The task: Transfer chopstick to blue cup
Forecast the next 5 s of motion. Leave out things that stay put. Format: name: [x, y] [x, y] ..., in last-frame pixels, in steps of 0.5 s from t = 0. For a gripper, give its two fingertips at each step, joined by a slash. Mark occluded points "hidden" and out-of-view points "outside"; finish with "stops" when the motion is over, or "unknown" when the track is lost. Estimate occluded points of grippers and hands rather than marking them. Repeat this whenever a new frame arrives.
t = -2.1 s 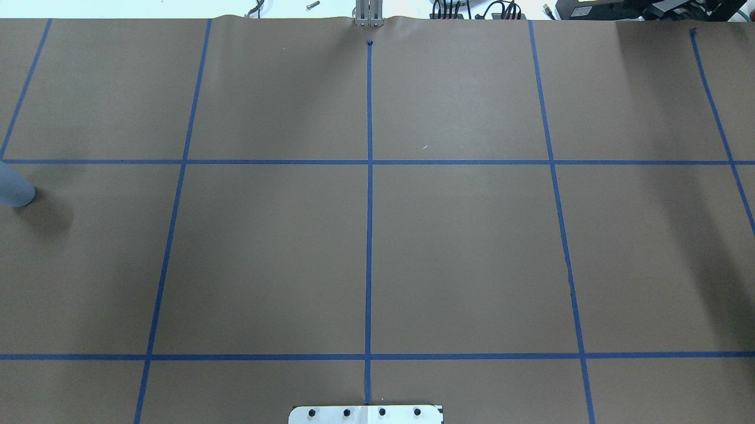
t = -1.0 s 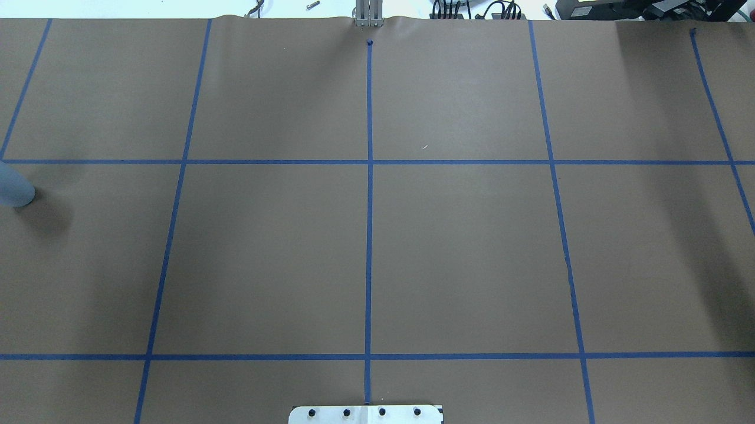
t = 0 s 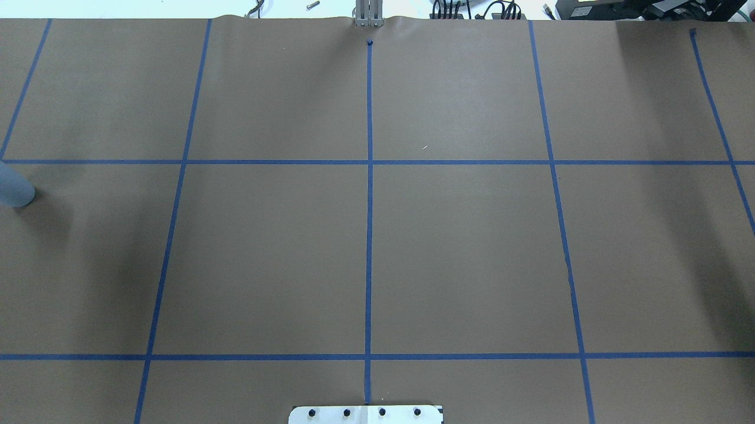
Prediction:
blue cup: [11, 186] [11, 186] [11, 186] [13, 183] [64, 171] [205, 152] [314, 160] [371, 213] [372, 225] stops
robot's left gripper: outside outside outside outside [0, 158]/[2, 157] [152, 126]/[154, 126] [317, 172]/[319, 171] [350, 217]/[352, 216] [351, 230]/[354, 229] [322, 214]/[366, 201] [249, 159]/[301, 139]

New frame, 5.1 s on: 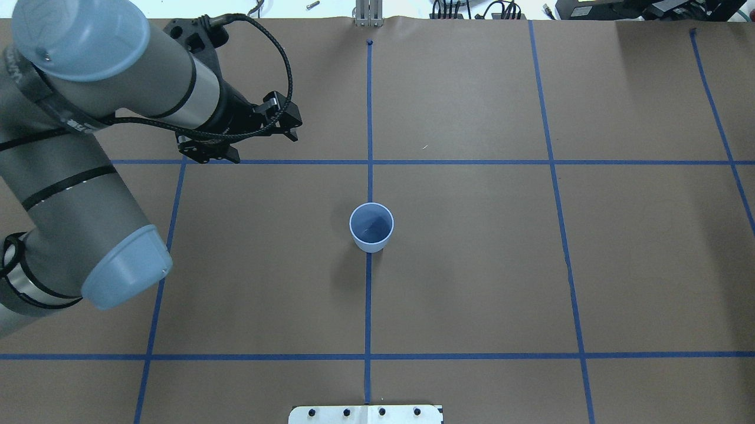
pink chopstick: hidden hidden hidden hidden hidden hidden hidden hidden [723, 118] [527, 130] [397, 160]
robot's left gripper: [241, 156]/[293, 136] [216, 150]/[268, 132] [214, 150]/[266, 133] [212, 151]/[264, 133] [210, 152]/[263, 134] [211, 154]/[263, 136] [214, 157]/[266, 140] [200, 141]/[253, 125] [133, 119]/[186, 113] [112, 105]/[163, 101] [113, 105]/[163, 101]
robot's right gripper: outside outside outside outside outside outside outside outside outside [540, 104]/[546, 108] [388, 142]/[393, 146]

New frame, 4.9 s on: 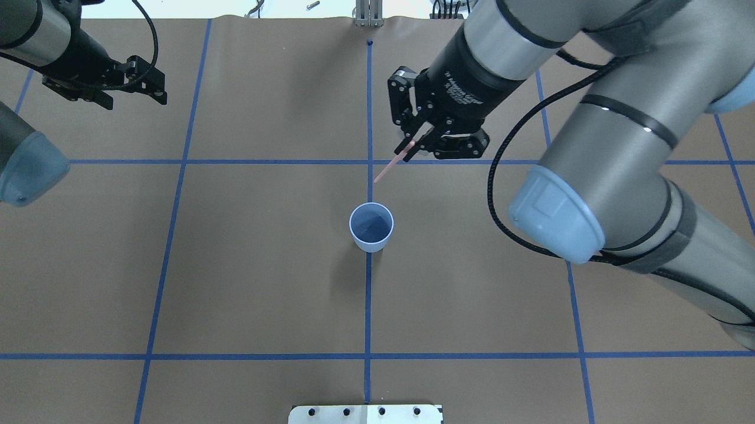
pink chopstick: [400, 157] [380, 177] [384, 196] [384, 219] [363, 243] stops
robot's left gripper: [113, 104]/[163, 100] [114, 105]/[163, 101] [114, 106]/[164, 102] [115, 107]/[164, 103] [115, 107]/[164, 103] [101, 109]/[151, 109] [30, 96]/[80, 105] outside/[6, 112] outside outside outside
robot's right gripper: [402, 137]/[407, 141] [375, 160]/[380, 164] [384, 174]/[388, 178] [385, 201]/[391, 205] [385, 174]/[417, 198] [482, 124]/[530, 157] [622, 125]/[673, 135] [697, 135]/[744, 135] [716, 135]/outside [737, 134]/outside [743, 138]/outside

